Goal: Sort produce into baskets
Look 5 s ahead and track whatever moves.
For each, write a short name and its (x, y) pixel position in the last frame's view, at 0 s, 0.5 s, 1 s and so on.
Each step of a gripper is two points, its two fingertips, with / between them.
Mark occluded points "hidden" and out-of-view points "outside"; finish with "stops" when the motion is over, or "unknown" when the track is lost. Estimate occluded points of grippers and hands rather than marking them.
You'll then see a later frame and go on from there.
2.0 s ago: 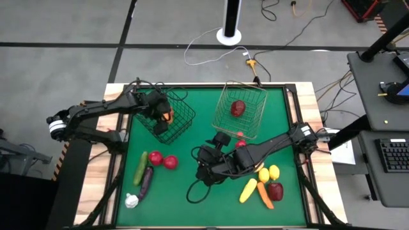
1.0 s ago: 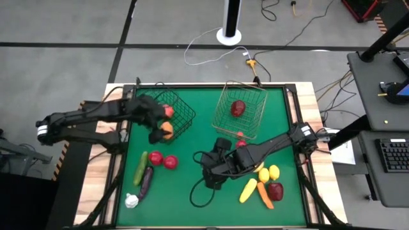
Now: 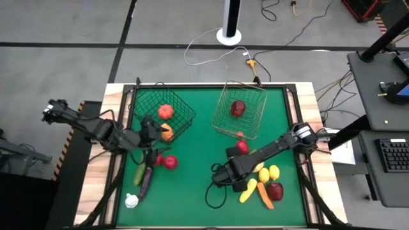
green cucumber: (248, 158) (247, 160) (246, 160) hidden (190, 173) (185, 169) (184, 169) (181, 165) (174, 127) (171, 112) (172, 113)
left gripper: (169, 130)/(171, 148) (172, 132)/(174, 150) (173, 134)/(175, 151) (176, 137)/(177, 155) (183, 155)/(179, 174) (187, 158)/(183, 177) (189, 163)/(185, 176) (183, 160)/(183, 172) (174, 122)/(174, 135) (169, 107)/(170, 119) (169, 109)/(171, 120)
right gripper: (243, 154)/(247, 171) (243, 153)/(249, 166) (243, 155)/(247, 165) (223, 160)/(225, 171) (186, 171)/(187, 181) (181, 167)/(182, 177) (180, 165)/(181, 176) (184, 152)/(185, 168) (201, 133)/(196, 148) (204, 135)/(198, 149) (204, 135)/(198, 149)

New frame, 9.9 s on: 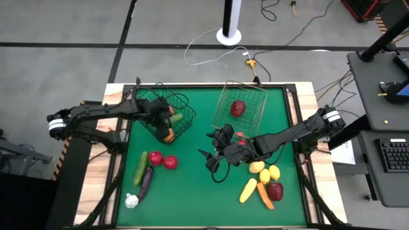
left gripper: (170, 114)/(169, 126) (171, 114)/(168, 129) (167, 110)/(164, 127) (163, 110)/(160, 127) (168, 123)/(165, 138) (169, 126)/(168, 141) (170, 129)/(171, 143) stops
right gripper: (205, 135)/(198, 149) (205, 135)/(198, 149) (205, 135)/(198, 149) (209, 141)/(202, 156) (226, 151)/(220, 165) (236, 153)/(230, 168) (246, 156)/(240, 170) (254, 158)/(249, 172) (257, 159)/(251, 172) (258, 160)/(252, 172) (255, 158)/(249, 171)

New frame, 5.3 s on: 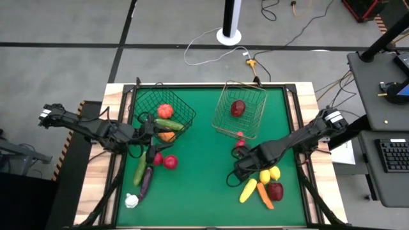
pale yellow oval fruit: hidden (222, 129) (237, 111) (243, 111) (241, 110) (239, 109) (238, 110) (244, 127) (244, 127) (244, 127) hidden
left gripper: (172, 130)/(173, 145) (172, 130)/(173, 145) (172, 130)/(173, 145) (172, 130)/(173, 145) (172, 130)/(173, 145) (172, 130)/(173, 145) (172, 130)/(173, 145) (172, 130)/(173, 145) (172, 131)/(173, 146) (173, 141)/(171, 155) (167, 164)/(164, 178)
right gripper: (252, 158)/(247, 170) (225, 122)/(219, 136) (240, 105)/(234, 117) (247, 105)/(240, 116) (245, 105)/(239, 116) (243, 103)/(237, 115) (243, 103)/(235, 116) (246, 100)/(234, 116) (247, 98)/(237, 114) (243, 115)/(238, 131) (242, 128)/(236, 145)

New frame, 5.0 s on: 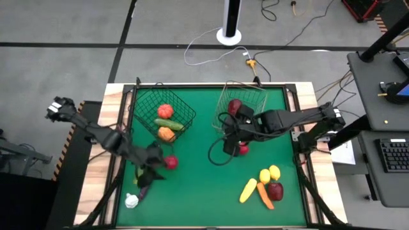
round red pomegranate: (170, 162) (170, 162) (170, 162) (170, 162) (170, 162) (170, 162) hidden (185, 162) (183, 162) stops
left gripper: (167, 164)/(164, 178) (161, 169)/(157, 182) (158, 169)/(153, 182) (158, 169)/(153, 181) (165, 162)/(160, 176) (171, 158)/(167, 172) (175, 159)/(170, 174) (189, 155)/(184, 171) (188, 153)/(184, 171) stops
right gripper: (242, 128)/(236, 145) (242, 128)/(236, 145) (242, 128)/(236, 145) (242, 128)/(236, 145) (242, 128)/(236, 145) (242, 128)/(236, 145) (241, 129)/(235, 145) (224, 134)/(217, 151) (209, 149)/(205, 169) (195, 158)/(191, 181) (187, 156)/(181, 177)

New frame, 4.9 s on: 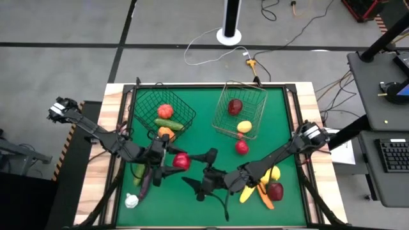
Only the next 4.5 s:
round red pomegranate: (181, 162) (183, 163) (184, 163) (202, 144) (220, 126) (234, 111) (233, 115) (230, 118) stops
left gripper: (187, 152)/(185, 170) (189, 154)/(186, 171) (190, 154)/(186, 172) (185, 151)/(182, 169) (179, 147)/(177, 165) (175, 144)/(174, 163) (175, 143)/(175, 161) (175, 142)/(175, 160) (176, 145)/(176, 162) (178, 151)/(178, 168)
right gripper: (188, 157)/(181, 178) (185, 155)/(180, 173) (186, 155)/(181, 172) (204, 137)/(199, 152) (223, 119)/(216, 132) (238, 105)/(231, 117) (237, 109)/(230, 121) (235, 110)/(225, 123) (235, 110)/(223, 125) (234, 111)/(224, 126)

